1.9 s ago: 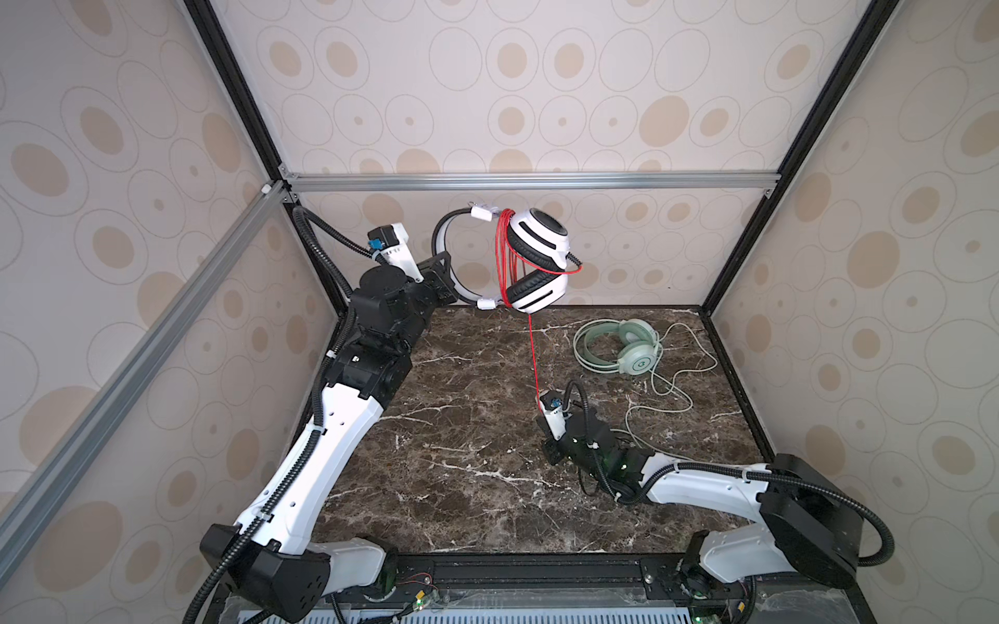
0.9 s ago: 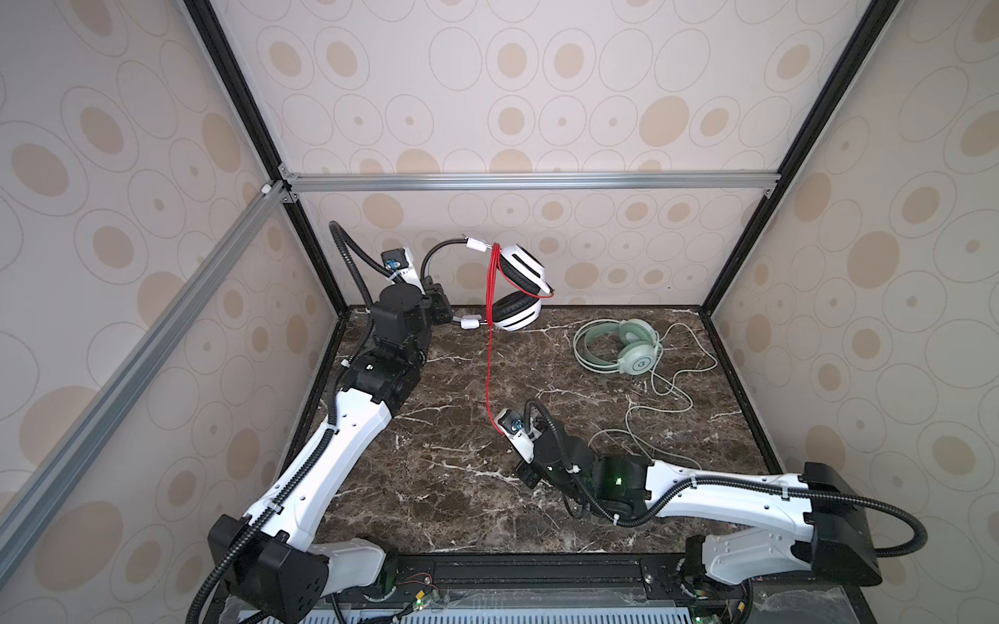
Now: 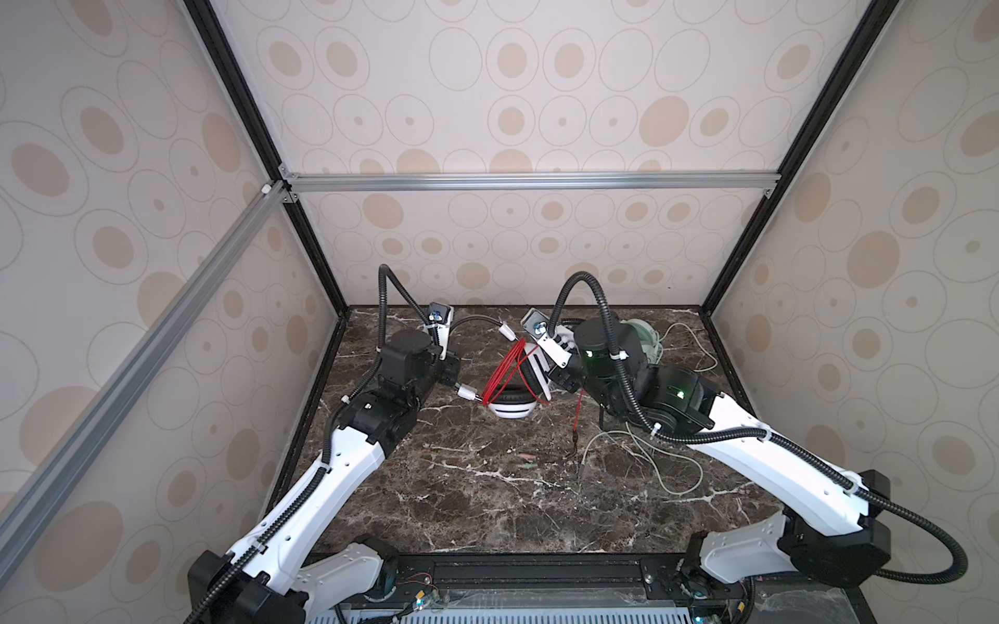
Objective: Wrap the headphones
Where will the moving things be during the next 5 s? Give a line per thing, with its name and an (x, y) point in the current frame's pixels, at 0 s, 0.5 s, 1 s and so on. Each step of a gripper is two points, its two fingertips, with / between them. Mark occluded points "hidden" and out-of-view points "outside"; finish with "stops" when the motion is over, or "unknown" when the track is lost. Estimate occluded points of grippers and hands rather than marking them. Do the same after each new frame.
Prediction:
white and black headphones with red cable: (504, 371) (518, 410) (525, 408) (534, 389) (544, 376) (550, 351) (555, 327) (553, 306) (545, 285) (528, 254) (522, 267)
robot's left gripper: (452, 339)/(453, 339) (473, 364)/(474, 365) (478, 360)/(479, 360) (481, 342)/(481, 342) (490, 313)/(491, 313) (495, 273)/(496, 274) (497, 259)/(498, 260) (492, 252)/(493, 252) (481, 241)/(482, 242) (463, 244)/(464, 244) (457, 268)/(458, 267)
robot's right gripper: (552, 334)/(552, 334) (569, 338)/(569, 338) (572, 350)/(573, 350) (568, 353)/(568, 353) (562, 350)/(563, 349) (555, 361)/(556, 361) (548, 376)/(554, 372) (550, 385)/(554, 381) (552, 378)/(552, 378) (537, 401)/(537, 401) (520, 424)/(520, 424)

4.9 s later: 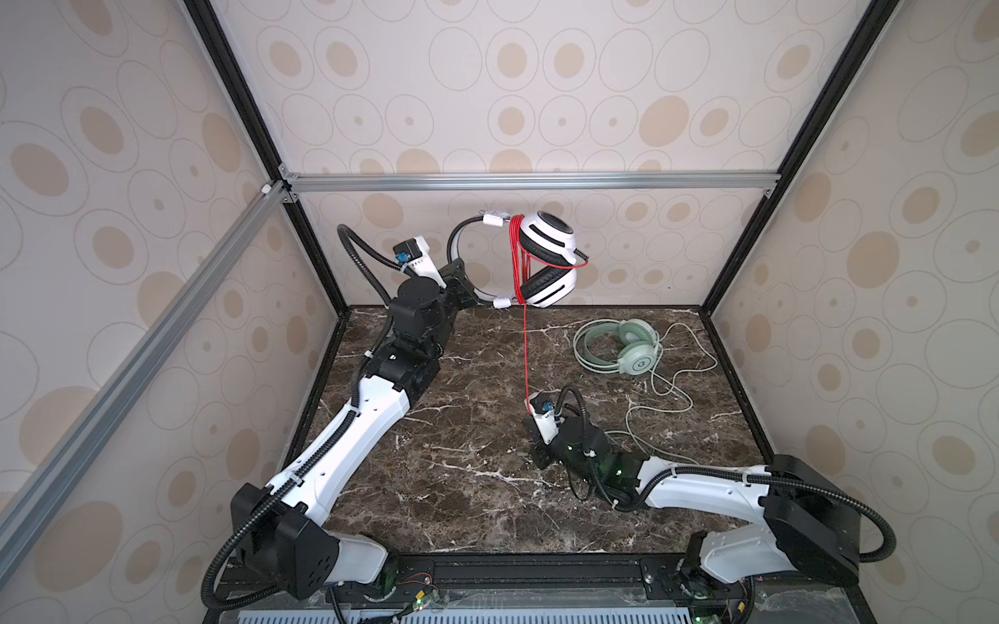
white and black headphones with red cable: (523, 261) (516, 307) (510, 353) (518, 383) (524, 401) (529, 399) (532, 398) (539, 388) (540, 379) (534, 358) (528, 340)
robot's left gripper: (460, 262)/(461, 262) (450, 319)/(451, 319) (452, 330)/(453, 330) (463, 348)/(464, 348) (475, 359)/(476, 360) (477, 355)/(478, 356) (480, 347)/(480, 347) (482, 335)/(483, 335) (482, 329)/(483, 329) (475, 320)/(476, 321) (467, 326)/(468, 325)
robot's right gripper: (524, 422)/(524, 422) (511, 415)/(511, 415) (535, 360)/(535, 360) (558, 327)/(558, 327) (573, 335)/(574, 335) (575, 349)/(575, 349) (569, 361)/(573, 355) (558, 373)/(568, 361) (559, 375)/(565, 369) stops

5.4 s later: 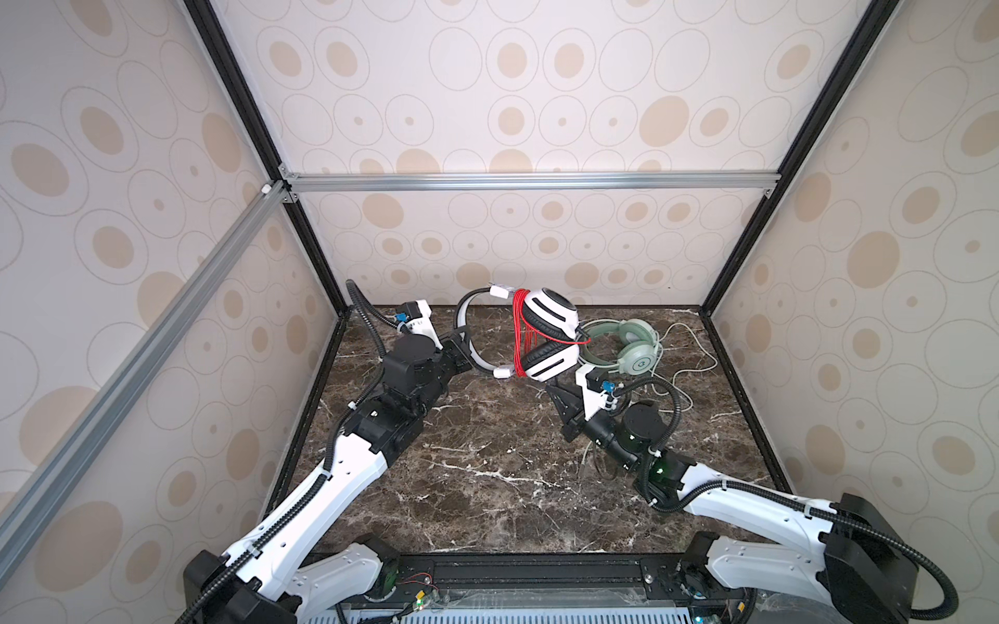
white and black headphones with red cable: (524, 332) (532, 335) (542, 332) (547, 344) (549, 356) (548, 366) (547, 376) (547, 381) (548, 385) (548, 387) (548, 395)
robot's left gripper: (466, 329)/(467, 328) (476, 334)/(477, 334) (486, 328)/(486, 328) (486, 329)/(487, 329) (476, 338)/(477, 338) (468, 346)/(469, 346) (483, 354)/(483, 354) (490, 357)/(491, 357) (495, 358)/(495, 359) stops
robot's right gripper: (548, 387)/(550, 385) (540, 395)/(542, 393) (533, 398)/(535, 397) (535, 396)/(537, 395) (532, 397)/(534, 396) (522, 404)/(524, 402) (523, 407)/(524, 405) (527, 407)/(528, 404) (531, 406)/(532, 403) (534, 402)/(536, 400) (542, 397)/(547, 387)

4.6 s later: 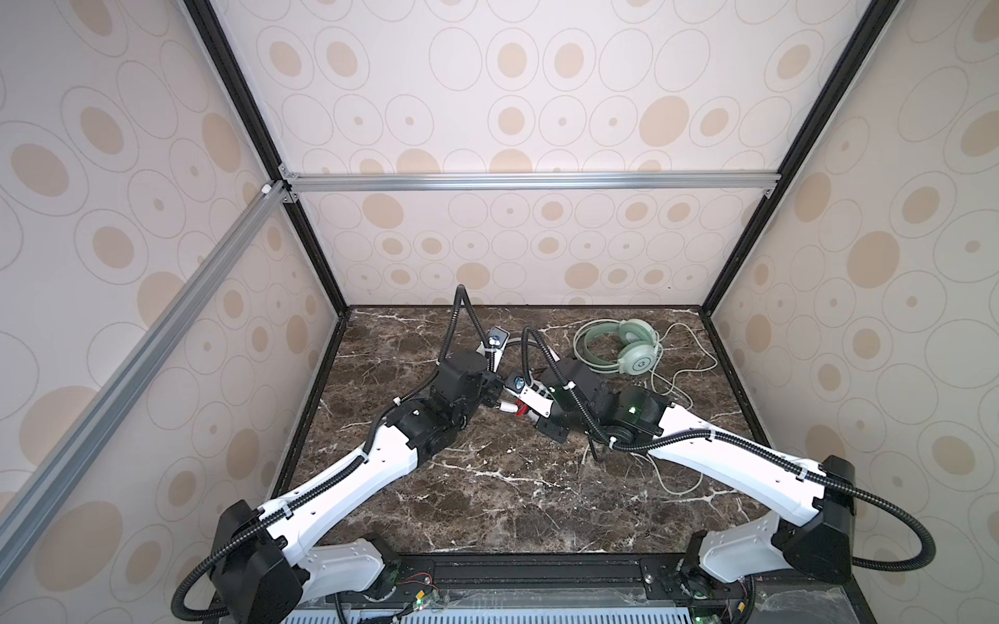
white and black headphones with red cable: (548, 387) (548, 396) (549, 403) (554, 405) (566, 379) (568, 361) (570, 349) (572, 345) (577, 342) stops
robot's left gripper: (497, 359)/(497, 360) (502, 363)/(502, 363) (502, 372)/(503, 372) (505, 369)/(506, 369) (511, 336)/(512, 337) (505, 330)/(505, 330) (505, 319)/(505, 319) (505, 315)/(506, 315) (510, 312)/(511, 312) stops
robot's right gripper: (534, 402)/(536, 399) (543, 394)/(550, 384) (545, 391)/(555, 376) (576, 379)/(602, 355) (626, 381)/(661, 360) (624, 391)/(657, 370) (602, 395)/(630, 375) (590, 391)/(613, 371) (586, 384)/(610, 368) (577, 389)/(595, 369) (581, 380)/(603, 363)

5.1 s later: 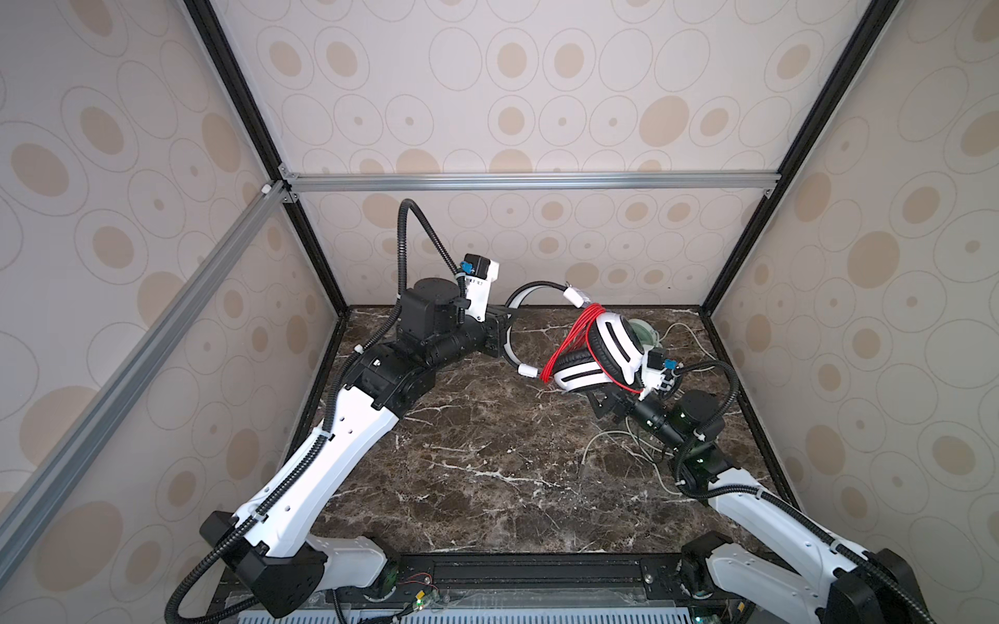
white and black headphones with red cable: (582, 342) (584, 342) (585, 340) (587, 339) (587, 340) (587, 338) (576, 317) (578, 324) (572, 336) (565, 353) (561, 369)
robot's left gripper: (515, 312)/(516, 312) (517, 311)/(517, 311) (518, 310)/(518, 310) (519, 309)/(520, 309) (520, 311)/(521, 311) (521, 310)/(522, 311) (513, 305)/(514, 305) (517, 317)/(517, 317) (507, 327)/(508, 327) (508, 337)/(509, 337) (505, 352)/(506, 353)
robot's right gripper: (582, 378)/(605, 362) (582, 374)/(602, 359) (581, 368)/(594, 359) (582, 367)/(592, 359) (582, 366)/(588, 360) (584, 363)/(585, 362) (574, 382)/(575, 381) (543, 400)/(545, 399) (528, 396)/(529, 394) (527, 388)/(528, 386) (536, 389)/(537, 388)

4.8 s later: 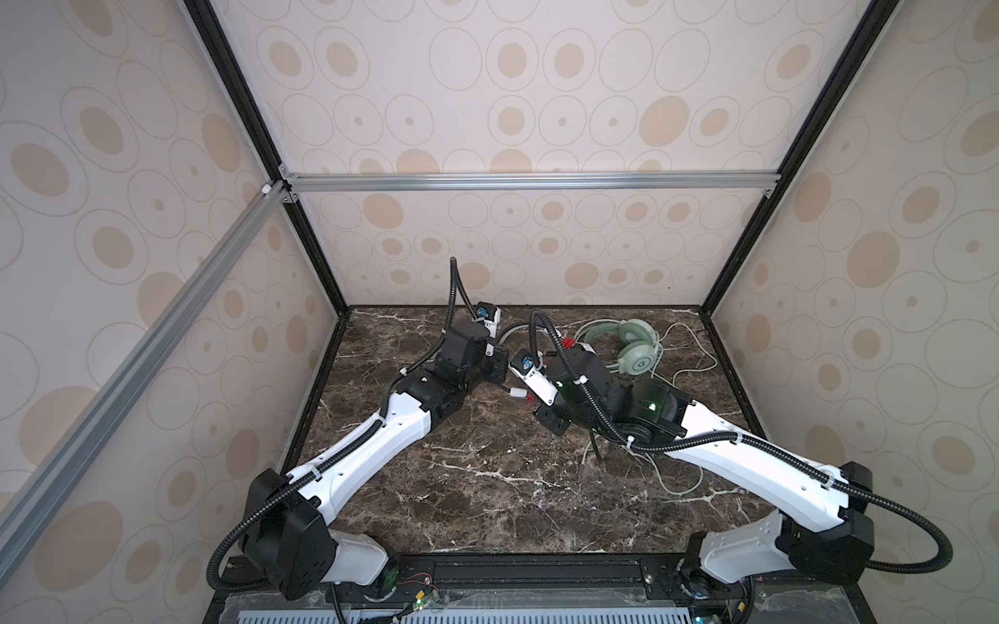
white and black headphones with red cable: (562, 365) (561, 374) (564, 378) (571, 385) (574, 388) (573, 401) (571, 401) (567, 413) (548, 405) (521, 376) (504, 356)
robot's left gripper: (503, 349)/(504, 349) (506, 356)/(507, 357) (513, 358)/(514, 359) (520, 361)/(521, 361) (525, 362)/(525, 362) (527, 371)/(528, 371) (526, 371)/(527, 371) (525, 385)/(525, 386) (501, 379)/(502, 379) (471, 356)/(472, 356) (461, 353)/(462, 353)
robot's right gripper: (534, 391)/(535, 389) (537, 390)/(538, 388) (544, 381)/(545, 379) (555, 383)/(556, 382) (560, 383)/(561, 382) (561, 380)/(568, 372) (551, 379)/(569, 361) (558, 368)/(584, 347) (581, 384)/(621, 357) (580, 386)/(618, 362) (584, 387)/(622, 365)

